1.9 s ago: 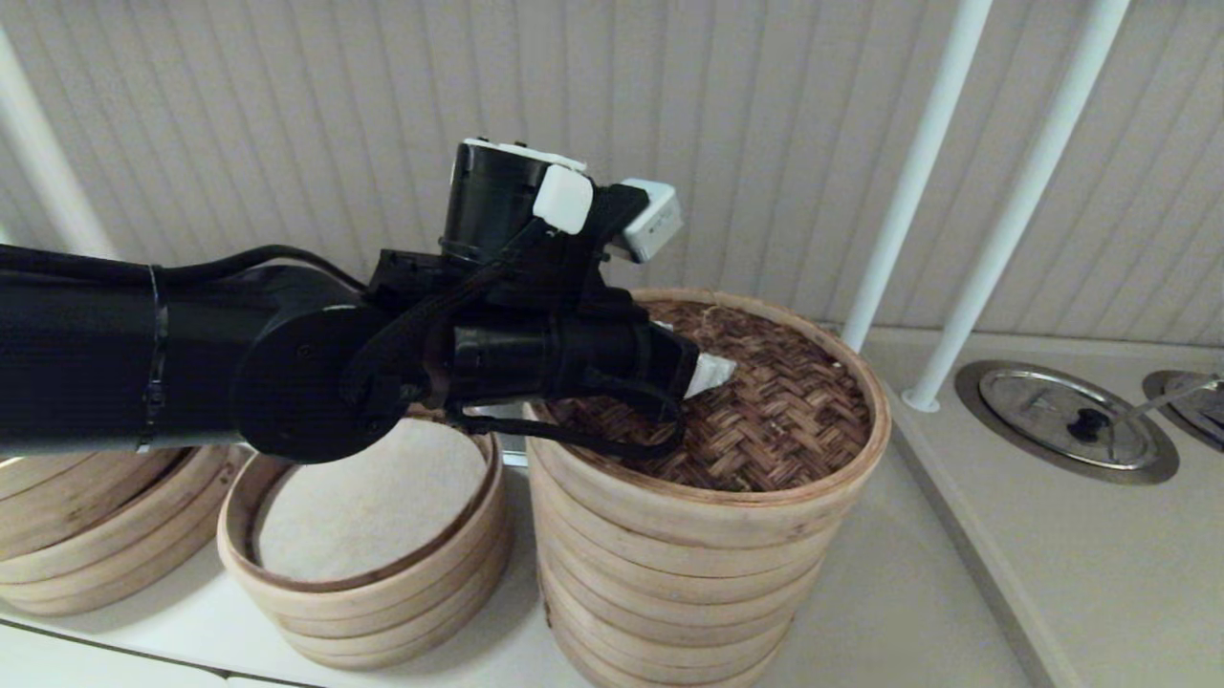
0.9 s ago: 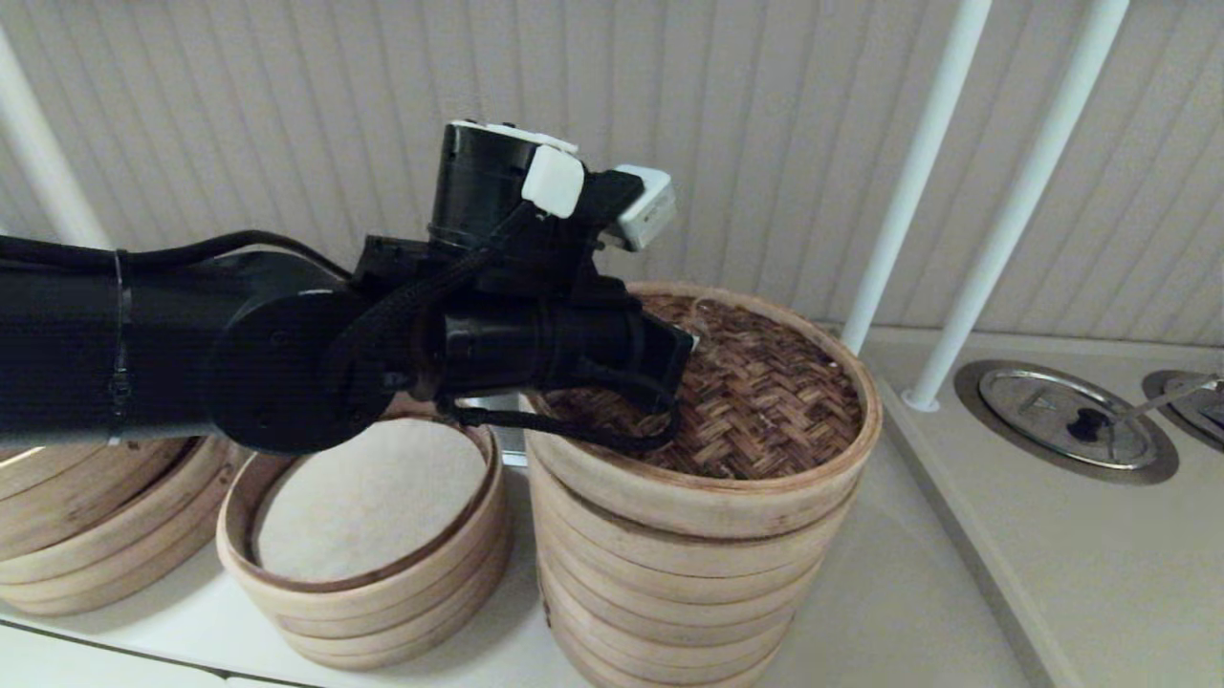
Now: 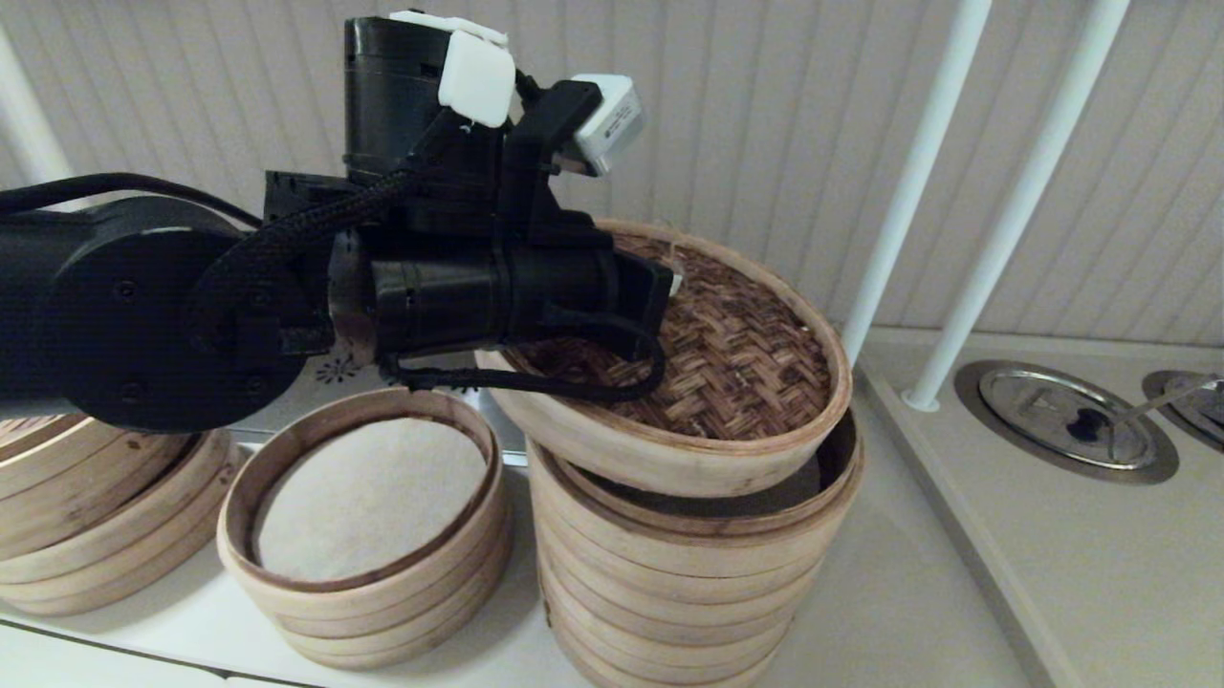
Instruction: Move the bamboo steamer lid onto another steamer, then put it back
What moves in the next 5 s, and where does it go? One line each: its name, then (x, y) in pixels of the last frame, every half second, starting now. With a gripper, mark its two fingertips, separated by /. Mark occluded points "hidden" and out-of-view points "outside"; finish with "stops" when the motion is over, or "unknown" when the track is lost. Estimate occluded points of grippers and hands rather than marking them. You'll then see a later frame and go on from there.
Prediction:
woven bamboo steamer lid: (664, 355) (538, 319) (264, 340) (249, 420) (234, 500) (232, 520) (235, 520) (240, 516) (261, 470) (306, 460) (334, 471)
robot's left gripper: (719, 281)/(721, 282) (579, 235)/(581, 236) (328, 262)/(330, 263) (263, 399)/(264, 399) (273, 443)/(275, 444) (279, 448)/(281, 448) (282, 450)/(283, 450) (286, 442)/(288, 442) (301, 411)/(303, 411) (343, 410)/(344, 410) (377, 423)/(379, 423)

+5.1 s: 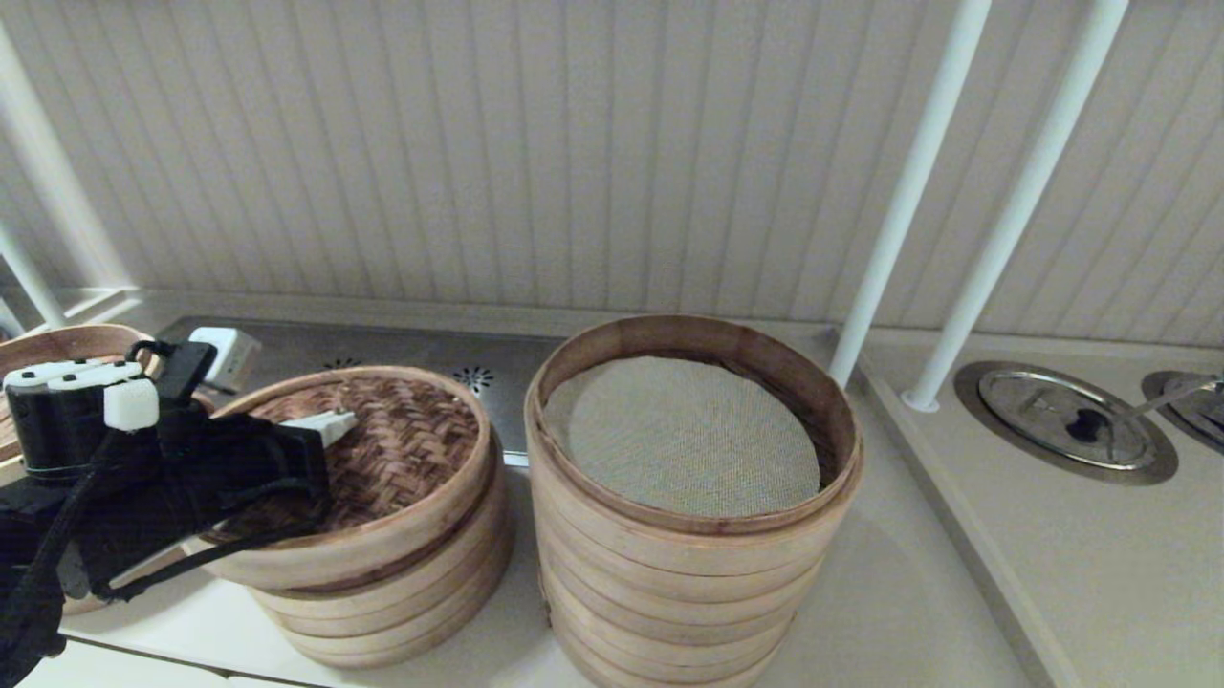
robot's left gripper: (380, 425)/(382, 425) (380, 448)/(381, 448) (381, 447)/(382, 447) (383, 434)/(384, 434) (388, 430)/(389, 430) (384, 429)/(385, 429) (378, 435)/(380, 435) (384, 442)/(386, 442) (387, 446)/(393, 447) (351, 432)/(404, 435) (291, 399)/(371, 404)

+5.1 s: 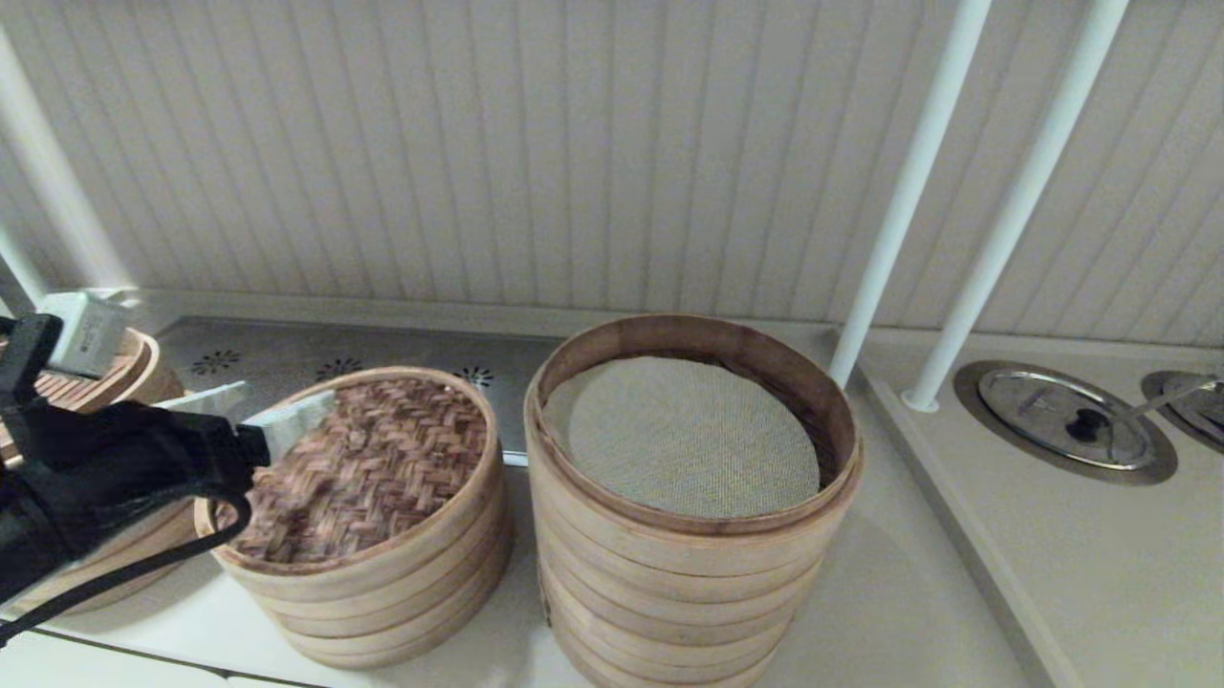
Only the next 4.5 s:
robot's left gripper: (279, 395)/(363, 401) (167, 403)/(243, 413) (71, 491)/(73, 491) outside outside outside outside stops

